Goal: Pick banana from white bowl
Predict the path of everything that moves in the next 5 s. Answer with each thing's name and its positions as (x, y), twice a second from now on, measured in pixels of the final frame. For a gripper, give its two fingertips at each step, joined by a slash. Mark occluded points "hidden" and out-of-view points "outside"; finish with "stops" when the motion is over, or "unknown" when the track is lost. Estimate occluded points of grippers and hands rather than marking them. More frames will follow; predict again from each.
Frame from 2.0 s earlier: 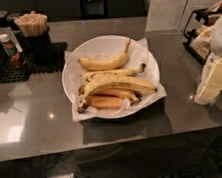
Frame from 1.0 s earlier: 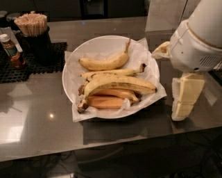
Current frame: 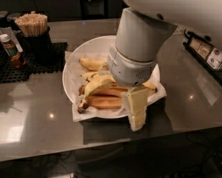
large yellow banana: (114, 86) (114, 86) (114, 86) (114, 86) (114, 86) (114, 86) (114, 86) (114, 86) (113, 86) (109, 88) (103, 95)
robot gripper: (100, 72)/(136, 129) (105, 76)/(133, 122) (109, 80)/(130, 116) (116, 79)/(131, 109) (128, 70)/(140, 102) (136, 66)/(144, 98) (135, 71)/(140, 99) (133, 74)/(137, 101) (130, 76)/(134, 101) (127, 78)/(132, 101) (122, 81)/(127, 98)

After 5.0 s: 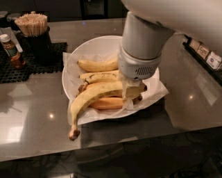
large yellow banana: (103, 95) (102, 94) (102, 94) (102, 94) (102, 94) (102, 94) (102, 94) (126, 97) (157, 102) (189, 96) (207, 60)
robot gripper: (122, 81)/(127, 98) (120, 73)/(128, 93) (119, 71)/(128, 92) (119, 71)/(127, 93) (119, 71)/(127, 93) (119, 71)/(128, 93) (119, 71)/(128, 93) (144, 78)/(150, 98) (176, 87)/(178, 106) (199, 94)/(200, 112) outside

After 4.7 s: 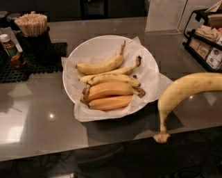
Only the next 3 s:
large yellow banana: (198, 87) (212, 46) (219, 31) (187, 43) (167, 48) (151, 48) (136, 49)

